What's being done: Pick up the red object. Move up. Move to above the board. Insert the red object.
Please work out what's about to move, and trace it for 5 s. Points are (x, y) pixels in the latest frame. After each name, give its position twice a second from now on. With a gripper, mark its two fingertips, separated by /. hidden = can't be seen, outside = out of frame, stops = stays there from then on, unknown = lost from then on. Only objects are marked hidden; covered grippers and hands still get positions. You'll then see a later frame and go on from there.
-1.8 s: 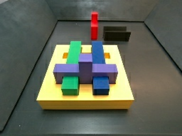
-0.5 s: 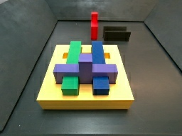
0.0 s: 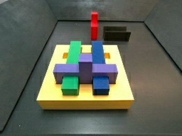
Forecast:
robot gripper: outside (98, 0)/(98, 5) (96, 6)/(96, 11) (95, 12)/(95, 18) (94, 15)/(94, 21) (94, 16)/(93, 22) (94, 16)/(94, 22) (94, 17)/(94, 22) (94, 17)/(94, 21) stops

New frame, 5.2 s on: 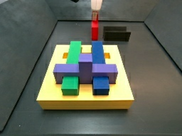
red three-pronged block: (95, 25) (96, 19) (97, 4) hidden (106, 0) (110, 0) (115, 0) (108, 0) (86, 1) (85, 12) (84, 23)
robot gripper: (95, 18)/(94, 20) (95, 11)/(95, 14) outside outside outside outside outside outside outside outside outside

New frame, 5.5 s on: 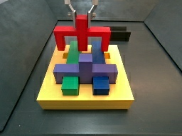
red three-pronged block: (82, 33) (83, 33) (86, 32) (86, 33) (87, 33) (87, 34) (85, 34) (85, 39) (85, 40) (85, 42) (86, 43)
robot gripper: (75, 28)/(89, 28) (75, 27)/(90, 27) (78, 26)/(92, 26) (79, 27)/(93, 27) (80, 27)/(94, 27) (80, 28)/(95, 28) (78, 28)/(92, 29) (78, 33)/(92, 34) (78, 35)/(92, 35) (79, 37)/(92, 37) (80, 38)/(93, 38)

